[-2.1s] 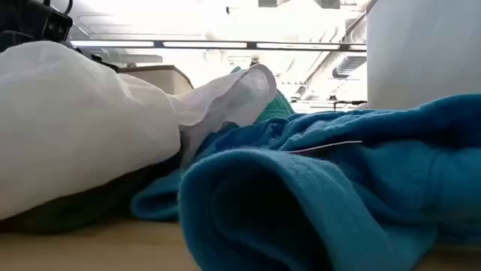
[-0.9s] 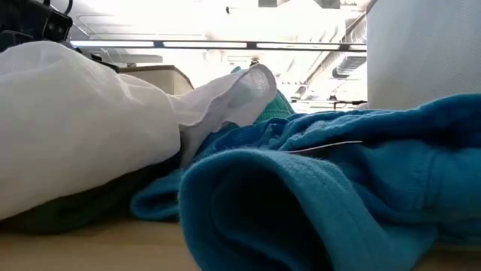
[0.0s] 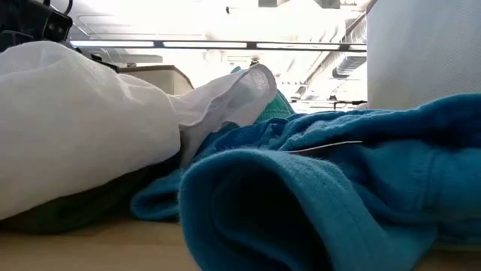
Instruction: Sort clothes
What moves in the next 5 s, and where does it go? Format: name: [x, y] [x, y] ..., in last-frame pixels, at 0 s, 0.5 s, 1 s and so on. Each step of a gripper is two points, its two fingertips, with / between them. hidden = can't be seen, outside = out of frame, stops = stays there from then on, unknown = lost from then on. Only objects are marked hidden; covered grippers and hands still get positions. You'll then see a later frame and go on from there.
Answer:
teal and white garment: [259, 109] [259, 109] [259, 109] [259, 109] [259, 109] [259, 109] [261, 114] hidden hidden [211, 25] [165, 20]
white button shirt: [105, 124] [105, 124] [105, 124] [105, 124] [105, 124] [105, 124] [106, 125] [110, 130] [115, 132] stops
gray garment: hidden hidden hidden hidden hidden hidden hidden [319, 128] [315, 121] [306, 116] [301, 126]
robot's left gripper: [117, 70]/[117, 70] [118, 69]/[118, 69] outside outside outside outside [247, 76]/[234, 64] [252, 168]/[247, 172] outside outside outside

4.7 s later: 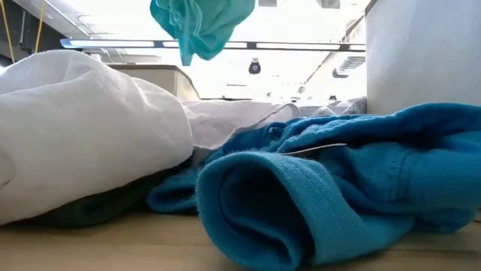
teal and white garment: [201, 11] [141, 26] [156, 41] hidden hidden hidden hidden hidden hidden hidden hidden
robot's left gripper: outside outside outside outside [158, 51]/[158, 51] [144, 106]/[144, 106] [133, 155]/[133, 155] [137, 130]/[140, 131] [153, 42]/[156, 36] outside [56, 82]/[38, 73]

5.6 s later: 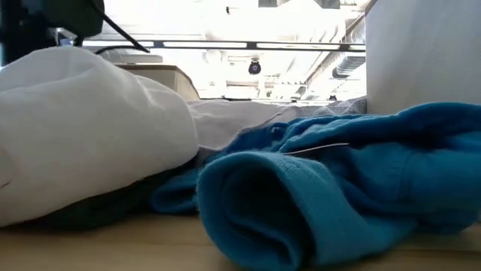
white button shirt: [118, 133] [122, 132] [113, 105] [107, 72] [87, 69] [117, 86] [210, 128] [222, 135] [223, 135] [199, 135] [154, 149]
blue sweatshirt: [328, 182] [337, 184] [337, 184] [337, 184] [337, 184] [337, 184] [337, 184] [337, 184] [337, 184] [331, 179] [297, 172]
dark green garment: [93, 196] [96, 197] [95, 197] [98, 175] [98, 177] [98, 179] hidden hidden hidden hidden hidden
robot's left gripper: [41, 148]/[36, 154] [80, 113]/[80, 113] outside outside outside outside outside outside outside [192, 144]/[123, 144] [162, 186]/[151, 190]

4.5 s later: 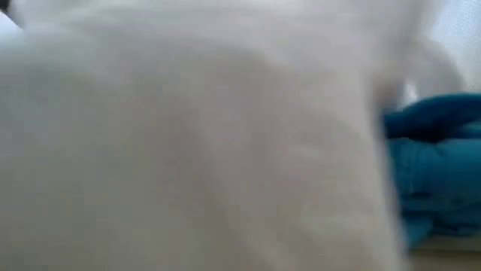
white button shirt: [199, 135] [154, 149] [145, 88] [204, 24] [125, 22] [104, 51] [86, 75] hidden hidden hidden hidden
blue sweatshirt: [331, 179] [297, 172] [291, 169] stops
robot's left gripper: [192, 144]/[123, 144] [162, 186]/[151, 190] outside outside outside [126, 43]/[126, 43] [136, 129]/[136, 129] [145, 138]/[146, 139] [147, 78]/[152, 76] [135, 142]/[135, 142] [138, 102]/[138, 102]

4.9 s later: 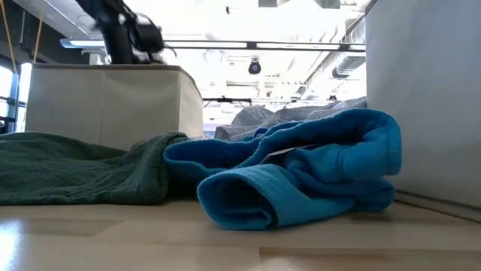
white button shirt: hidden hidden [124, 79] [129, 69] [124, 79] [122, 83] [120, 87] hidden hidden hidden hidden
gray garment: [301, 126] [301, 126] [301, 126] [301, 126] [301, 126] [301, 126] [299, 128] [290, 127] [273, 93] [271, 72] [281, 73]
robot's left gripper: [136, 115]/[137, 115] [150, 78]/[150, 78] [151, 70]/[152, 70] [159, 42]/[160, 42] [159, 45]/[161, 43] [157, 52]/[161, 46] [161, 45]/[161, 36] [164, 3]/outside outside outside outside
robot's right gripper: [380, 66]/[380, 66] [380, 66]/[380, 66] [379, 67]/[379, 67] [376, 40]/[376, 40] [369, 1]/[369, 1] [295, 27]/[295, 27] [302, 113]/[303, 117] [288, 173]/[287, 171] [266, 40]/[267, 40] outside outside

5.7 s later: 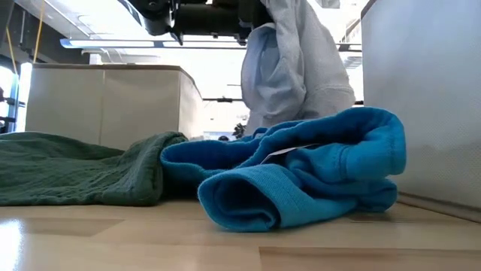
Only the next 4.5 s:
gray garment: [295, 74] [261, 63] [182, 35] [147, 56] hidden hidden hidden hidden hidden hidden
robot's left gripper: [283, 27]/[287, 21] [265, 2]/[265, 2] outside [163, 64]/[163, 64] [164, 144]/[165, 143] [153, 84]/[154, 78] [165, 108]/[168, 108] [148, 127]/[150, 127] [147, 76]/[148, 75] [155, 67]/[156, 66]
robot's right gripper: outside outside/[285, 5] [301, 4]/[311, 10] [292, 19]/[302, 23] [295, 17]/[304, 23] [294, 3]/[301, 11] outside/[306, 9] [232, 34]/[238, 43] [206, 155]/[220, 154] [188, 173]/[197, 174]

